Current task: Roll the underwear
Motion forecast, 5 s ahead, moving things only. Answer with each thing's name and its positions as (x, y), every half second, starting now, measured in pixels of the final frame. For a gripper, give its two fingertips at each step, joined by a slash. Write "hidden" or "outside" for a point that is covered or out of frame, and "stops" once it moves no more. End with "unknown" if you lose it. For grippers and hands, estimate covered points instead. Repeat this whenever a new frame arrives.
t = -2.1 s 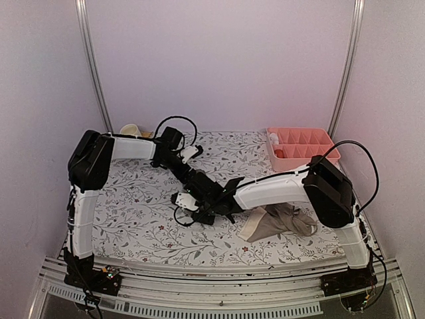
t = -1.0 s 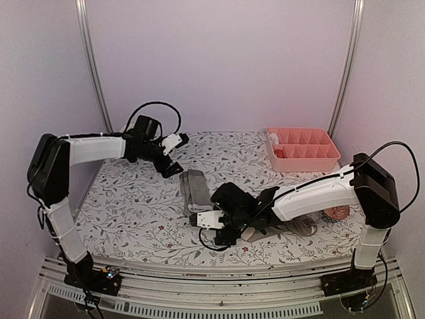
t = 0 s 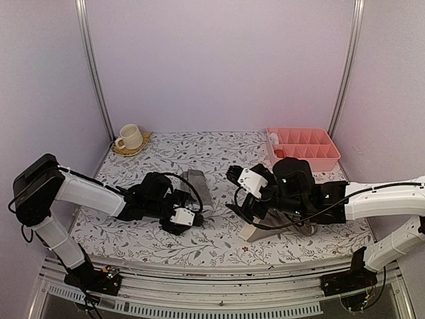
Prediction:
robot's left gripper: (195, 201)/(189, 227) (196, 201)/(192, 220) (196, 205)/(194, 217) (195, 205)/(195, 206) (196, 200)/(196, 200) (212, 215)/(212, 215) (197, 214)/(197, 214) (193, 210)/(193, 210) stops
robot's right gripper: (227, 205)/(242, 175) (227, 205)/(243, 175) (226, 207)/(241, 177) (223, 215)/(234, 184) (220, 224)/(227, 193) (230, 216)/(242, 183) (223, 240)/(226, 213) (209, 235)/(207, 220) (204, 217)/(202, 205) (200, 211)/(199, 202) (199, 207)/(199, 205)

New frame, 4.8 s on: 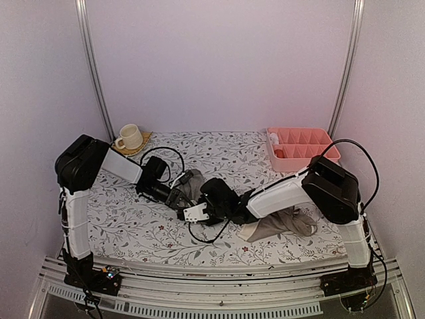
grey underwear: (193, 189) (193, 188) (200, 190) (206, 191) (211, 193) (212, 197) (215, 211) (216, 212) (216, 212) (219, 212) (222, 212)
robot's left gripper: (194, 208)/(194, 208) (190, 205)/(191, 206) (183, 195)/(186, 200) (174, 194)/(177, 209) (188, 203)/(190, 228) (202, 212)/(204, 235) (203, 219)/(204, 237) (209, 224)/(206, 243) (212, 226)/(209, 239) (211, 231)/(211, 233) (213, 233)/(213, 234)
robot's right gripper: (200, 208)/(199, 204) (201, 208)/(201, 206) (208, 220)/(209, 218) (213, 214)/(214, 213) (212, 214)/(213, 213) (213, 219)/(214, 218) (217, 235)/(218, 233) (218, 235)/(219, 234) (218, 234)/(219, 233) (218, 234)/(219, 232) (225, 232)/(232, 219)

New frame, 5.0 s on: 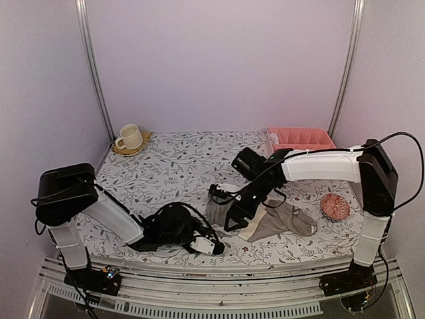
robot's left gripper: (213, 233)/(213, 234) (216, 233)/(216, 234) (218, 230)/(218, 231) (218, 229)/(218, 229) (218, 228)/(217, 229) (216, 229)/(216, 229) (211, 223)/(208, 232) (196, 196)/(197, 217) (194, 211)/(193, 231) (203, 223)/(201, 241) (210, 222)/(209, 239)
robot's right gripper: (226, 230)/(233, 217) (244, 217)/(257, 194) (240, 235)/(249, 206) (226, 244)/(227, 223) (225, 236)/(225, 224) (225, 230)/(225, 224) (221, 228)/(221, 226) (218, 231)/(218, 229) (221, 228)/(221, 225) (219, 230)/(220, 228) (219, 231)/(219, 229)

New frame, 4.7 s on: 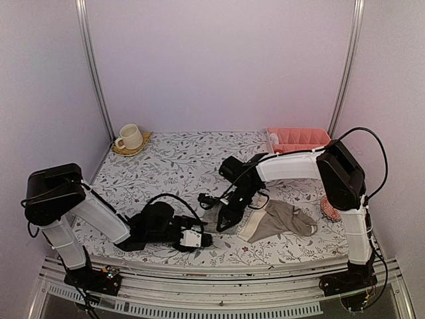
grey underwear: (220, 213) (222, 213) (223, 214) (227, 212) (229, 210) (230, 208) (229, 208) (229, 208) (227, 210) (223, 213) (220, 215)
robot's left gripper: (206, 224)/(205, 241) (212, 223)/(211, 235) (213, 228)/(212, 231) (218, 226)/(218, 229) (219, 222)/(219, 224) (221, 221)/(221, 222) (220, 220)/(220, 221) (220, 220)/(220, 221) (212, 214)/(211, 226) (202, 201)/(201, 220) (204, 215)/(201, 236)
robot's right gripper: (219, 231)/(220, 229) (219, 231)/(219, 230) (219, 233)/(221, 228) (236, 227)/(242, 215) (247, 225)/(256, 204) (234, 237)/(237, 216) (228, 231)/(229, 218) (228, 225)/(229, 218) (226, 224)/(226, 220) (224, 223)/(225, 220) (217, 227)/(218, 224)

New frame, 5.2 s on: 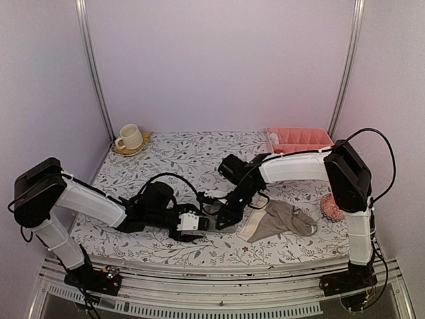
grey underwear: (218, 217) (218, 220) (218, 221) (225, 221) (229, 220) (228, 217) (227, 216) (226, 217) (223, 219) (220, 219) (219, 219)
robot's left gripper: (205, 216)/(203, 236) (209, 222)/(206, 239) (209, 228)/(208, 231) (216, 229)/(216, 230) (220, 226)/(219, 227) (220, 223)/(220, 224) (218, 222)/(218, 223) (215, 219)/(215, 224) (200, 189)/(202, 209) (196, 211)/(195, 233) (208, 214)/(206, 235)
robot's right gripper: (218, 229)/(218, 226) (216, 231)/(217, 229) (216, 231)/(217, 228) (228, 230)/(231, 221) (241, 232)/(246, 215) (233, 237)/(236, 220) (230, 232)/(232, 216) (229, 225)/(229, 220) (226, 225)/(227, 221) (221, 223)/(222, 220) (220, 228)/(220, 225)

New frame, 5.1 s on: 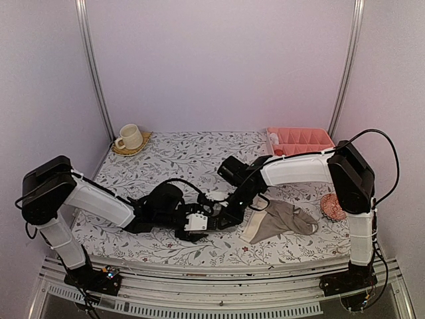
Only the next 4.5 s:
grey underwear: (218, 219) (220, 220) (225, 221) (228, 222) (228, 220) (230, 219) (231, 218) (233, 218) (234, 211) (236, 185)
robot's left gripper: (209, 215)/(207, 235) (211, 220)/(210, 229) (216, 225)/(216, 226) (218, 224)/(217, 225) (218, 223)/(218, 224) (221, 221)/(221, 223) (221, 220)/(221, 221) (222, 218)/(222, 219) (210, 206)/(212, 222) (187, 176)/(194, 200)
robot's right gripper: (220, 229)/(220, 226) (220, 229)/(221, 227) (224, 230)/(228, 221) (230, 208)/(238, 193) (231, 216)/(238, 205) (230, 221)/(235, 213) (231, 219)/(234, 215) (232, 215)/(232, 215) (232, 215)/(232, 214) (238, 184)/(239, 183)

